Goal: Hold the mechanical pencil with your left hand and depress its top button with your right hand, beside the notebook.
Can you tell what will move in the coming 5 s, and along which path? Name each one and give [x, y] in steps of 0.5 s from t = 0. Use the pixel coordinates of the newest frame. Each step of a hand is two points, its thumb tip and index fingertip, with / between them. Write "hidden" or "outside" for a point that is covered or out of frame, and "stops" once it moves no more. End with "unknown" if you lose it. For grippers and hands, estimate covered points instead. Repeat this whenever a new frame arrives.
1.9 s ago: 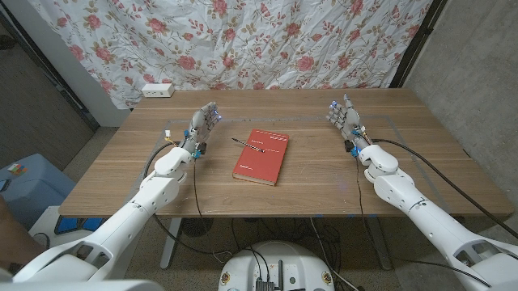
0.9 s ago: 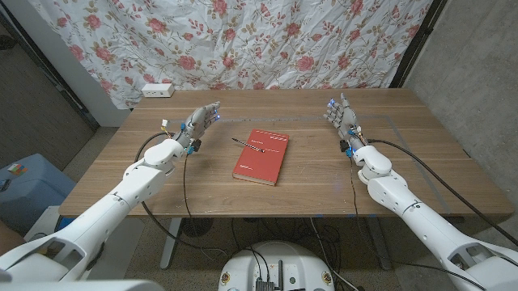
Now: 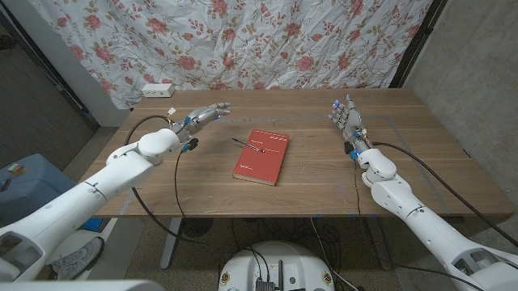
left robot hand: [230, 112]/[230, 104] [230, 121]/[231, 110] [224, 127]/[229, 114] [222, 131]/[229, 117] [223, 134]/[230, 119] [223, 135]/[233, 120] [226, 137]/[236, 123] [230, 140]/[241, 127] [233, 143]/[245, 132] [235, 144]/[247, 136] [236, 144]/[246, 138]

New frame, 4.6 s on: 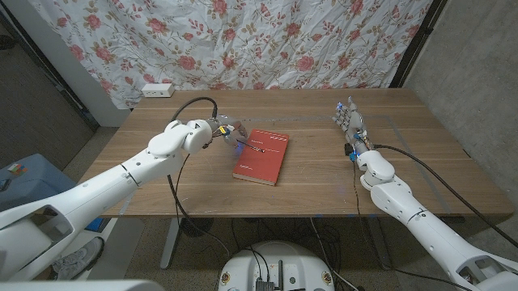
robot's left hand: [244, 141] [244, 141] [244, 142] [244, 142] [243, 143] [243, 143] [242, 143] [239, 142] [236, 139] [235, 137] [238, 132]

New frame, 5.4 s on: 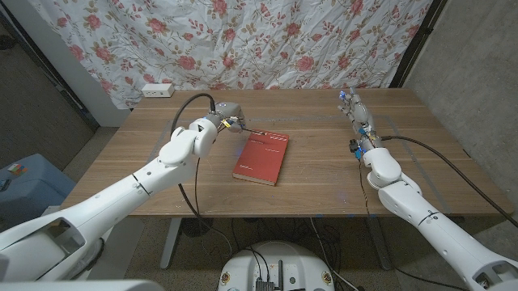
black mechanical pencil: [249, 130] [253, 127] [257, 124] [262, 120] [267, 117] [271, 115] [275, 114] [278, 112] [281, 111] stops
left robot hand: [240, 131]/[244, 128] [245, 129]/[248, 124] [249, 126]/[251, 122] [254, 124]/[256, 119] [258, 121]/[260, 116] [262, 120]/[264, 115] [267, 119]/[268, 114] [270, 118]/[272, 114] [273, 117]/[274, 113] [275, 116]/[275, 111] [277, 116]/[276, 111]
right robot hand: [351, 88]/[342, 92] [348, 87]/[340, 91] [344, 87]/[336, 89] [339, 88]/[332, 87] [333, 88]/[329, 86] [325, 90]/[326, 83] [318, 95]/[322, 83] [313, 102]/[319, 86] [310, 106]/[316, 89] [307, 109]/[312, 91] [302, 111]/[308, 93]

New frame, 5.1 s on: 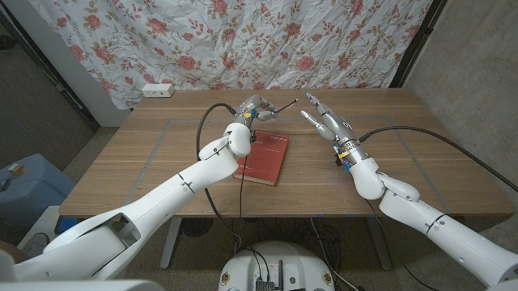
right robot hand: [302, 112]/[307, 93] [298, 112]/[303, 94] [294, 113]/[299, 95] stops

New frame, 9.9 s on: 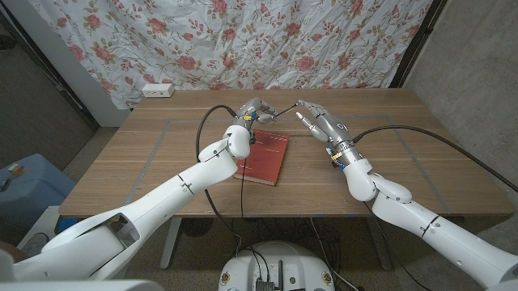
right robot hand: [296, 113]/[299, 101] [295, 114]/[297, 102] [294, 115]/[295, 102] [294, 116]/[295, 102] [293, 116]/[295, 102] [292, 117]/[294, 103] [292, 116]/[294, 104] [295, 114]/[296, 103] [298, 112]/[299, 102] [302, 109]/[303, 100] [308, 104]/[308, 96]

